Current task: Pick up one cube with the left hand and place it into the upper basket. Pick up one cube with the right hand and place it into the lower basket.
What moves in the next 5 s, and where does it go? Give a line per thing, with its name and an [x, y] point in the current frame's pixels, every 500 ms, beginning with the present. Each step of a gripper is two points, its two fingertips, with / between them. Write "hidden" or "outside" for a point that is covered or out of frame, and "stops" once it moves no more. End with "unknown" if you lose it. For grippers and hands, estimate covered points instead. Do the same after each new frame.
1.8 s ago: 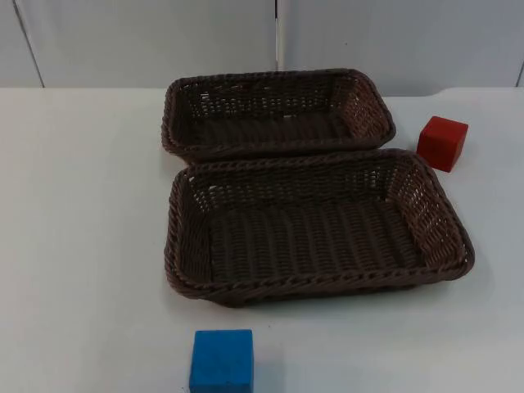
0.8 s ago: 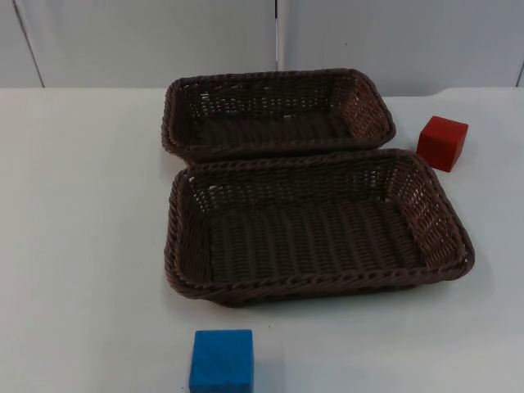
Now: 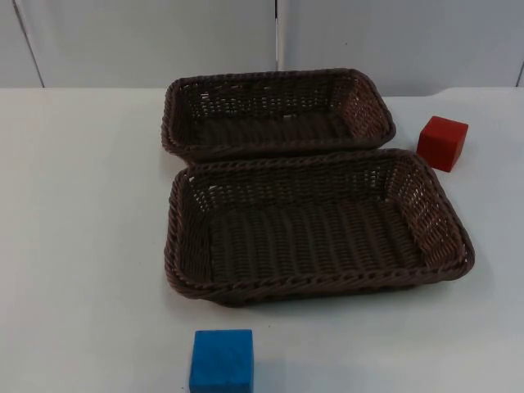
robot's left gripper: outside outside outside outside/[15, 202] outside/[22, 212] outside/[70, 263] [59, 310]/[148, 321] [139, 343]/[230, 352] [168, 359]/[257, 366] [190, 372]/[277, 382] [187, 371]/[273, 376]

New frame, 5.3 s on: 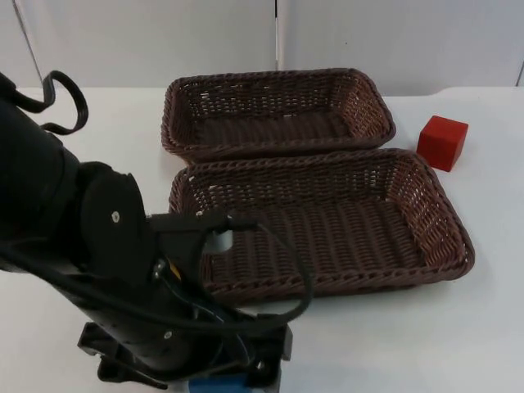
blue cube: [222, 364] [222, 365] [228, 335] [242, 260] [239, 200] [242, 192] [257, 157] [267, 120] [242, 106] [247, 110] [253, 76]
robot's left gripper: [184, 381]/[268, 385] [210, 373]/[260, 375] [216, 356]/[267, 356] [226, 237]/[280, 238] [221, 192]/[275, 200] [223, 181]/[275, 191] [239, 137]/[292, 146] [273, 120]/[323, 129] [212, 97]/[253, 100] [236, 104]/[269, 107] [246, 72]/[277, 74]

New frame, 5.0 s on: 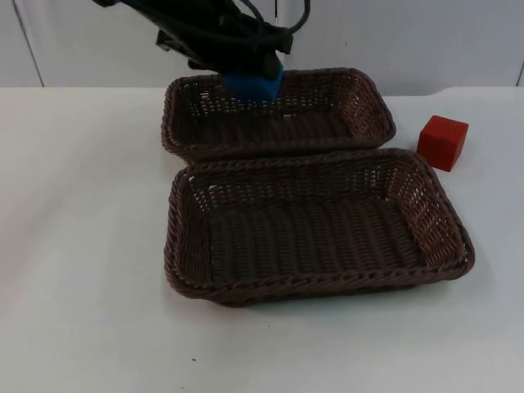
blue cube: [253, 76] [260, 115] [261, 117] [271, 115] stops
robot's left gripper: [246, 72]/[277, 74] [251, 108]/[279, 110] [251, 115]/[278, 118] [243, 102]/[293, 107] outside outside outside outside outside outside outside

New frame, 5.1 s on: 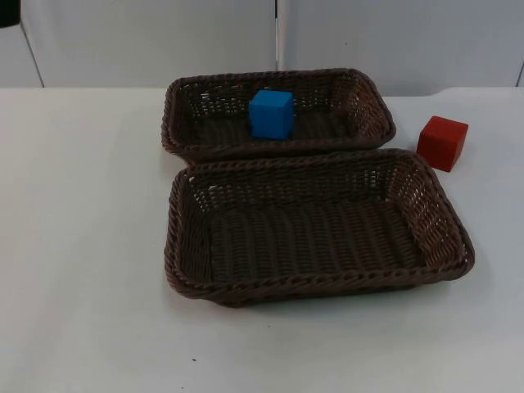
robot's right gripper: outside outside outside outside outside outside outside outside [488, 130]/outside [435, 148]/[476, 125] [424, 149]/[466, 130]

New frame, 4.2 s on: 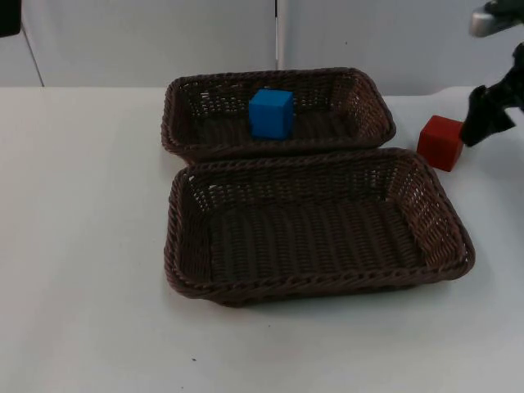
red cube: [442, 143] [444, 143] [447, 143] [457, 113] [480, 38] [478, 15] [461, 25] [433, 44] [376, 160] [357, 159] [340, 187]
robot's right gripper: [467, 139]/[512, 118] [427, 152]/[469, 131] [427, 146]/[461, 131] [432, 137]/[455, 128] [466, 14]/[491, 4] outside [476, 20]/[506, 10] [402, 47]/[431, 36] [349, 165]/[378, 145] [335, 156]/[365, 137] [319, 187]/[349, 171]

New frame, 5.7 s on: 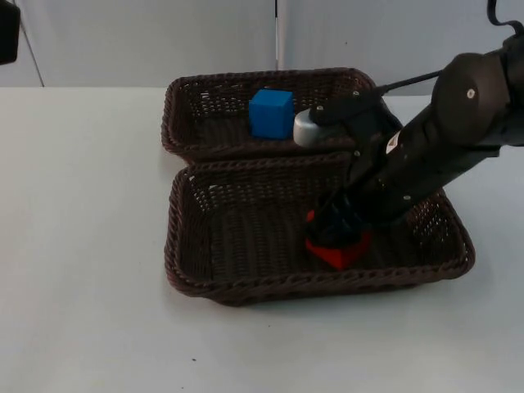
robot's right gripper: [320, 236]/[348, 220] [313, 222]/[354, 201] [322, 125]/[369, 106] [353, 14]/outside outside outside outside outside outside outside outside

